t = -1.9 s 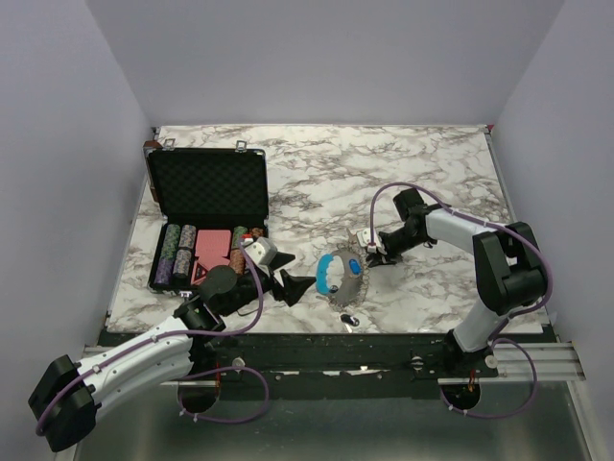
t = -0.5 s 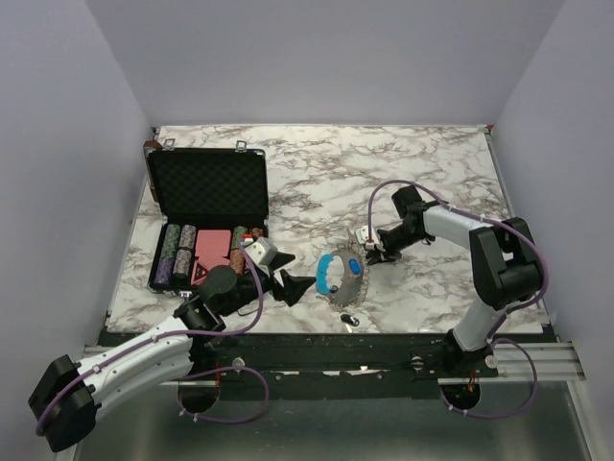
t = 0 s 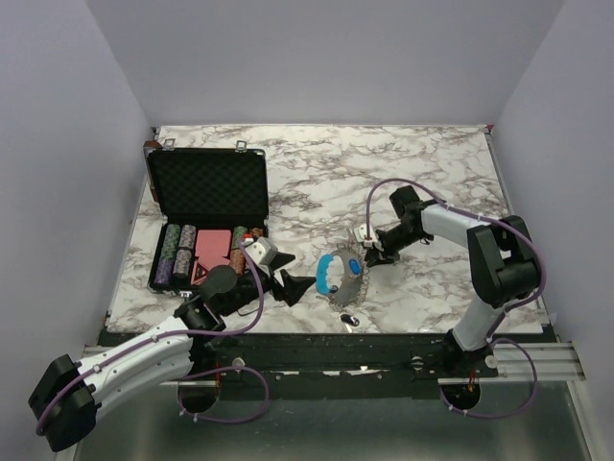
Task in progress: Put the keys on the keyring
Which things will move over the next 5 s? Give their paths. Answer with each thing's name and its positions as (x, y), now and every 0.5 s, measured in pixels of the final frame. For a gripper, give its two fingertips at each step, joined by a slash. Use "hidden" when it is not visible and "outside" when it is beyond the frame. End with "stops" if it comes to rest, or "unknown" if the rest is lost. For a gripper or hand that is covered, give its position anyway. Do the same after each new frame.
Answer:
large metal keyring with blue handle: (342, 277) (342, 277) (359, 244) (346, 253) (342, 248) (351, 245) (353, 246) (352, 248) (349, 250) (346, 253) (342, 255)
robot's left gripper: (297, 257)/(316, 277) (297, 257)/(316, 277) (307, 236)/(325, 265) (332, 227)/(340, 247) (339, 246)/(341, 254) (345, 247)/(349, 262) (347, 237)/(354, 256) (349, 239)/(352, 246) (351, 242)/(351, 243) (348, 245)/(348, 245) (341, 247)/(341, 247)
robot's right gripper: (367, 266)/(365, 261) (364, 264)/(364, 264) (360, 229)/(360, 229) (353, 233)/(353, 233) (352, 236)/(352, 236) (351, 237)/(351, 237) (350, 238)/(350, 238) (349, 240)/(349, 240) (350, 241)/(350, 241) (348, 245)/(348, 244) (344, 247)/(343, 243)

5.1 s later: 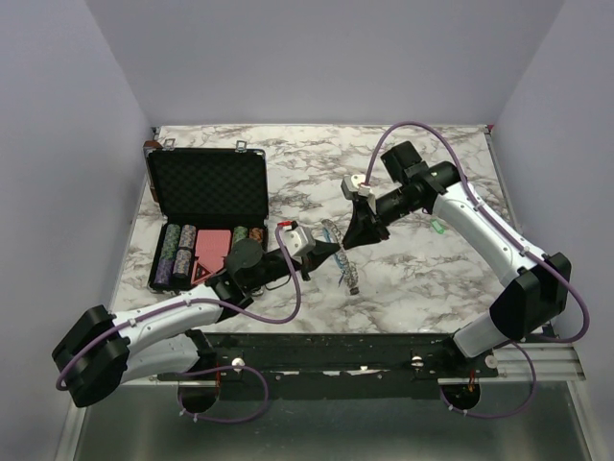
large metal keyring with blue handle: (341, 255) (341, 257) (338, 260) (342, 263) (346, 264) (346, 263) (342, 263) (340, 264) (334, 270) (329, 275) (325, 280)
robot's left gripper: (341, 246)/(341, 246) (340, 245)/(340, 245) (338, 244)/(342, 253) (340, 250)/(344, 259) (344, 253)/(346, 258) (347, 252)/(347, 255) (347, 252)/(347, 253) (343, 248)/(343, 248) (331, 256)/(331, 256) (325, 263)/(325, 263) (326, 270)/(326, 270)
robot's right gripper: (344, 247)/(343, 243) (342, 246)/(342, 246) (346, 249)/(346, 249) (348, 252)/(348, 252) (347, 253)/(347, 253) (347, 253)/(347, 253) (347, 253)/(347, 253) (346, 254)/(345, 251) (354, 251)/(349, 239) (366, 244)/(362, 232) (377, 243)/(375, 232)

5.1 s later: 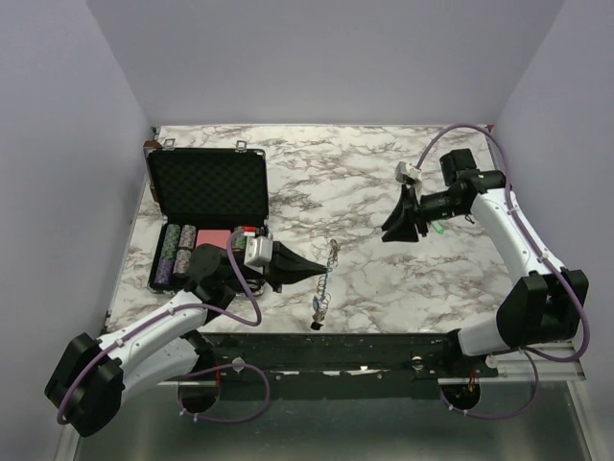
large metal keyring with blue handle: (324, 281) (314, 272) stops
key with green tag: (437, 226) (437, 226) (437, 226) (437, 226) (437, 226) (436, 227) (436, 227) (435, 227) (428, 224) (411, 224) (386, 234)
robot's left gripper: (326, 268)/(326, 268) (316, 260)/(316, 260) (313, 261)/(313, 261) stops
robot's right gripper: (383, 238)/(383, 228) (434, 220)/(441, 217) (439, 206)/(446, 206) (436, 214)/(443, 215) (435, 217)/(439, 217) (433, 218)/(436, 219) (433, 218)/(435, 219) (433, 219)/(434, 219) (430, 219)/(430, 219) (422, 207)/(422, 207) (387, 218)/(387, 218)

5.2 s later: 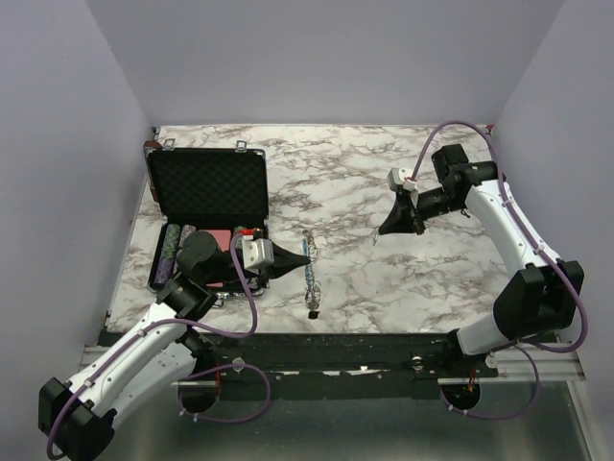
key with green tag: (376, 238) (367, 244) (359, 249) (353, 255) (345, 262) (331, 260) (328, 256) stops
robot's left gripper: (311, 260)/(311, 260) (312, 252)/(312, 252) (311, 243)/(311, 243) (311, 251)/(311, 251) (318, 259)/(318, 259) stops
robot's right gripper: (380, 230)/(380, 230) (368, 231)/(368, 231) (360, 239)/(360, 239) (355, 249)/(355, 249) (348, 256)/(348, 256) (333, 254)/(333, 254) (330, 249)/(330, 249) stops

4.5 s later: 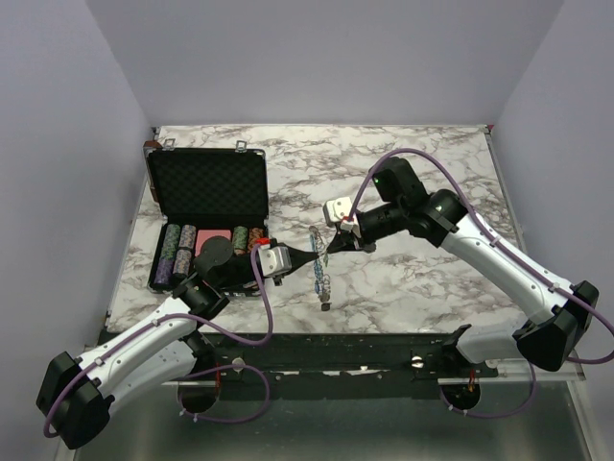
large metal keyring with blue handle: (319, 265) (319, 267) (317, 265) (317, 264) (317, 263) (318, 261) (318, 260) (316, 256) (313, 251) (317, 254) (318, 255)
robot's left gripper: (320, 256)/(320, 256) (320, 255)/(320, 255) (320, 255)/(320, 255) (320, 252)/(320, 252) (320, 251)/(320, 251) (319, 247)/(319, 247) (317, 244)/(317, 244) (315, 240)/(315, 240) stops
robot's right gripper: (327, 250)/(327, 250) (327, 251)/(327, 251) (325, 251)/(325, 251) (324, 250)/(324, 250) (323, 249)/(323, 249) (325, 249)/(325, 249) (325, 250)/(325, 250) (323, 249)/(323, 249) (326, 256)/(325, 253) (323, 240)/(323, 236) (321, 242)/(321, 238)

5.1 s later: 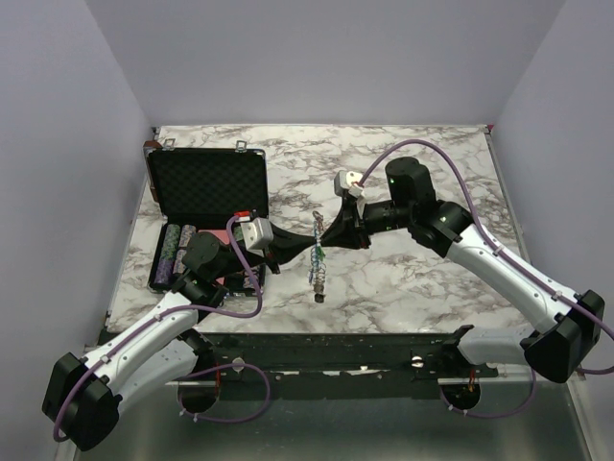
large metal keyring with blue handle: (318, 255) (321, 256) (325, 257) (336, 253) (350, 247) (346, 246) (345, 251) (346, 250) (344, 251) (340, 250) (333, 242)
key with green tag: (320, 253) (325, 254) (329, 256) (340, 251) (353, 243) (351, 244) (349, 244) (351, 244) (349, 244) (344, 241) (342, 239)
robot's left gripper: (317, 239)/(317, 239) (317, 239)/(317, 239) (316, 237)/(319, 248) (319, 240)/(323, 262) (328, 232)/(335, 245) (337, 227)/(343, 237) (344, 228)/(347, 233) (350, 233)/(350, 233) (344, 234)/(344, 234) (339, 231)/(339, 231) (337, 228)/(337, 228)
robot's right gripper: (321, 242)/(321, 239) (319, 241)/(319, 240) (325, 243)/(325, 243) (341, 239)/(341, 239) (351, 232)/(351, 232) (350, 232)/(350, 232) (349, 232)/(349, 232) (351, 234)/(351, 234) (349, 236)/(349, 233) (350, 233)/(348, 226) (347, 235)/(344, 226)

